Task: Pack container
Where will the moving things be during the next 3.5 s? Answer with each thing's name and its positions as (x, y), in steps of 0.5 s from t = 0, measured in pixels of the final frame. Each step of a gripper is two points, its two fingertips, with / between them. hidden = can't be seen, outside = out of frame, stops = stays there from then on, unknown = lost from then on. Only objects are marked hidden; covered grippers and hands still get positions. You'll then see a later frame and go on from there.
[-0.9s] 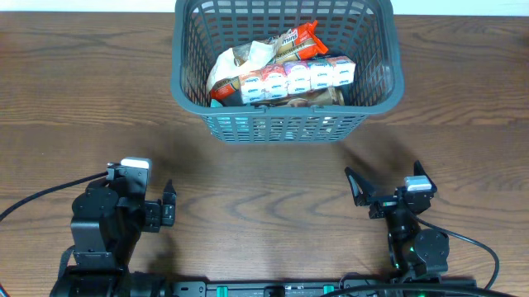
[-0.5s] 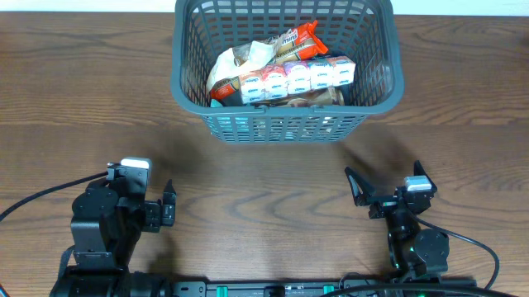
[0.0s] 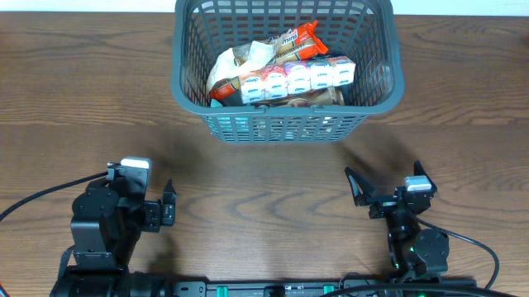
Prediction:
robot's left gripper: (119, 174)/(168, 181) (119, 197)/(171, 206) (123, 159)/(176, 167) (150, 162)/(195, 174) stops

